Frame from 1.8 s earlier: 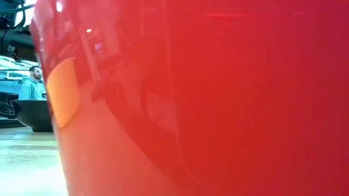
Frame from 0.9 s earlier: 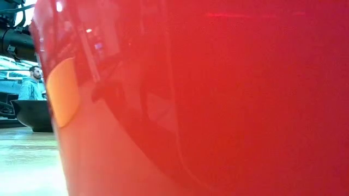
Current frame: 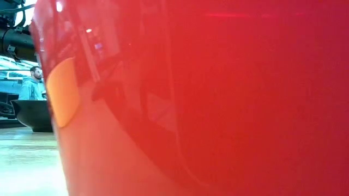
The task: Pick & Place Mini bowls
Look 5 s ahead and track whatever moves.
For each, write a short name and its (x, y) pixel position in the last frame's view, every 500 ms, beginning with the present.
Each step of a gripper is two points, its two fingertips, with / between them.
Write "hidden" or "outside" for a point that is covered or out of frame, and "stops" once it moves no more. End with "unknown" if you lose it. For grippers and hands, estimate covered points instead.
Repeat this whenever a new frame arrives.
black robot gripper: outside outside outside outside outside outside outside outside outside (37, 57)/(49, 56) (48, 61)/(60, 60)

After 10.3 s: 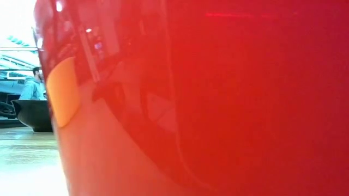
black mini bowl: (46, 115) (46, 115) (49, 106) (51, 98) hidden hidden hidden hidden hidden hidden hidden

